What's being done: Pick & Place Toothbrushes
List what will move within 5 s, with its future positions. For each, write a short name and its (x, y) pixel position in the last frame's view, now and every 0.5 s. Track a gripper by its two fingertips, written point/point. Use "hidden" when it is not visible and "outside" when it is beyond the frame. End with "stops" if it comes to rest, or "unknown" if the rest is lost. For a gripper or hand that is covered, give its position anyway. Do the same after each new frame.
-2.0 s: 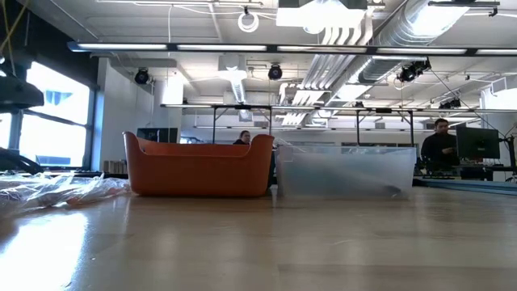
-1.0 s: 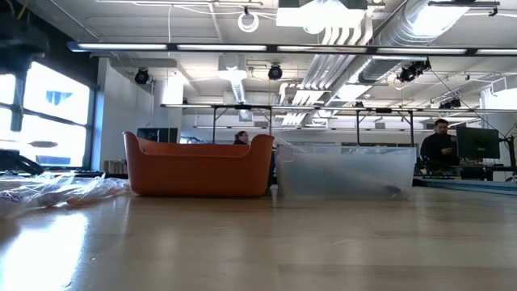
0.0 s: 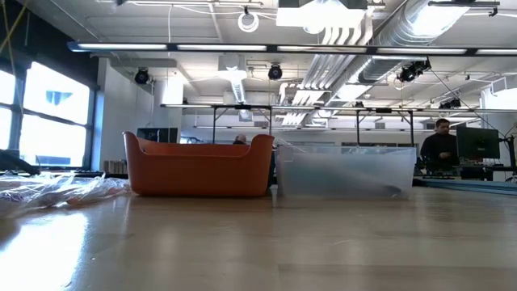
wrapped teal toothbrush: hidden hidden hidden hidden hidden hidden hidden hidden hidden (313, 85) (317, 121)
robot's left gripper: outside outside outside outside outside outside outside outside (230, 4)/outside outside (216, 2)/outside
robot's right gripper: outside outside outside outside outside outside outside outside (305, 33)/(306, 33) (308, 91)/(309, 92) (315, 123)/(315, 123)

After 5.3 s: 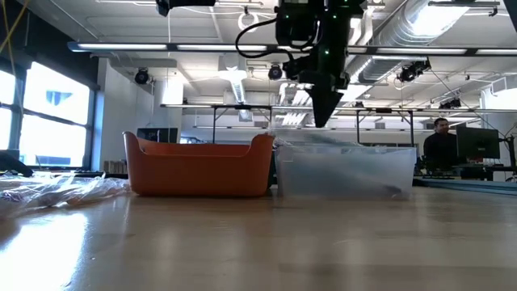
wrapped teal toothbrush: (319, 142) (325, 146) (325, 146) (325, 146) (326, 147) (333, 151) (342, 155) stops
robot's left gripper: (216, 2)/outside (215, 3)/outside (214, 6)/outside (213, 9)/outside (213, 9)/outside (212, 9)/outside (212, 10)/outside (212, 10)/outside (214, 7)/outside (214, 7)/outside (199, 14)/outside
robot's right gripper: (320, 125)/(323, 124) (332, 125)/(335, 123) (325, 125)/(324, 126) (302, 120)/(302, 120) (282, 149)/(282, 149) (300, 153)/(300, 153) (325, 150)/(325, 150) (326, 101)/(326, 101) (327, 22)/(327, 22) outside outside

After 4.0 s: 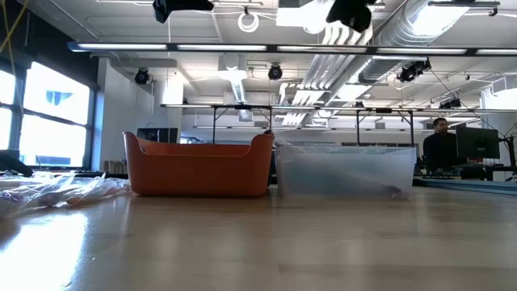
robot's left gripper: (214, 7)/outside (214, 7)/outside (199, 14)/outside outside outside outside outside outside outside stops
robot's right gripper: (327, 22)/(327, 22) outside outside (355, 3)/(355, 3) (348, 29)/(348, 29) (339, 31)/(339, 31) stops

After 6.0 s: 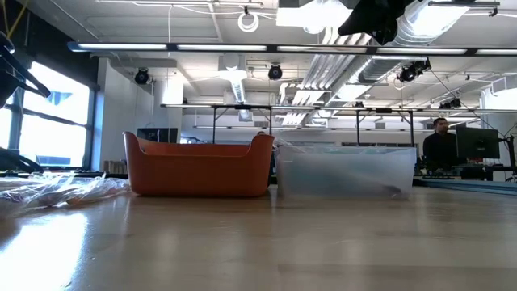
wrapped purple toothbrush: (24, 183) (36, 117) (108, 58) (209, 23) (230, 15) (232, 15) (240, 12) (250, 9) stops
robot's left gripper: outside outside (100, 63)/(101, 60) (226, 32)/(226, 30) (240, 13)/(241, 10) (242, 8)/(242, 6) (248, 14)/(248, 12) (254, 11)/(254, 11) (256, 6)/(256, 6) (256, 8)/(256, 7) (254, 16)/(256, 3)
robot's right gripper: (339, 33)/(339, 33) (340, 33)/(340, 33) (340, 33)/(340, 33) (319, 3)/(319, 3) outside outside outside outside/(245, 12) outside/(244, 1) outside outside

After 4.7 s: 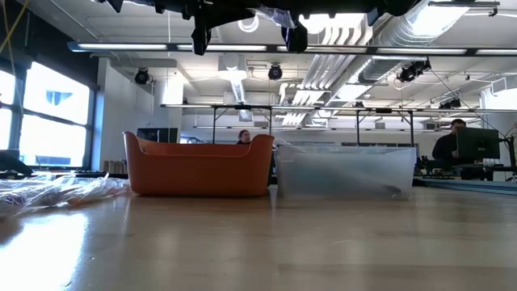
wrapped purple toothbrush: (254, 8) (254, 10) (301, 44) (347, 89) (358, 121) (368, 153) (370, 159) stops
robot's left gripper: (255, 12)/(256, 6) (254, 18)/(256, 5) (230, 20)/(231, 9) outside outside outside (198, 5)/outside (199, 4)/outside (193, 13)/(194, 1) outside outside/(9, 12)
robot's right gripper: outside outside (287, 42)/(288, 42) (344, 96)/(343, 97) (359, 138)/(358, 138) (358, 135)/(354, 140) (317, 59)/(316, 66) (276, 13)/(276, 13) outside outside outside

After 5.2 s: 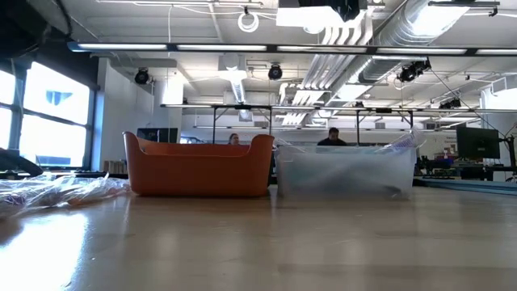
wrapped red toothbrush: (15, 192) (15, 192) (15, 192) (10, 165) (6, 137) (17, 86) (59, 15) (133, 16) (180, 57) (193, 101) (192, 126)
robot's left gripper: outside outside outside outside outside outside (73, 18)/(74, 15) (169, 7)/(169, 5) (201, 43)/(201, 41) (210, 95)/(210, 94) (205, 127)/(206, 126)
robot's right gripper: (300, 3)/(300, 3) (300, 3)/(300, 4) (300, 4)/(300, 4) (301, 5)/(301, 5) (301, 6)/(301, 6) (303, 8)/(303, 8) (303, 2)/(303, 2) outside outside outside outside

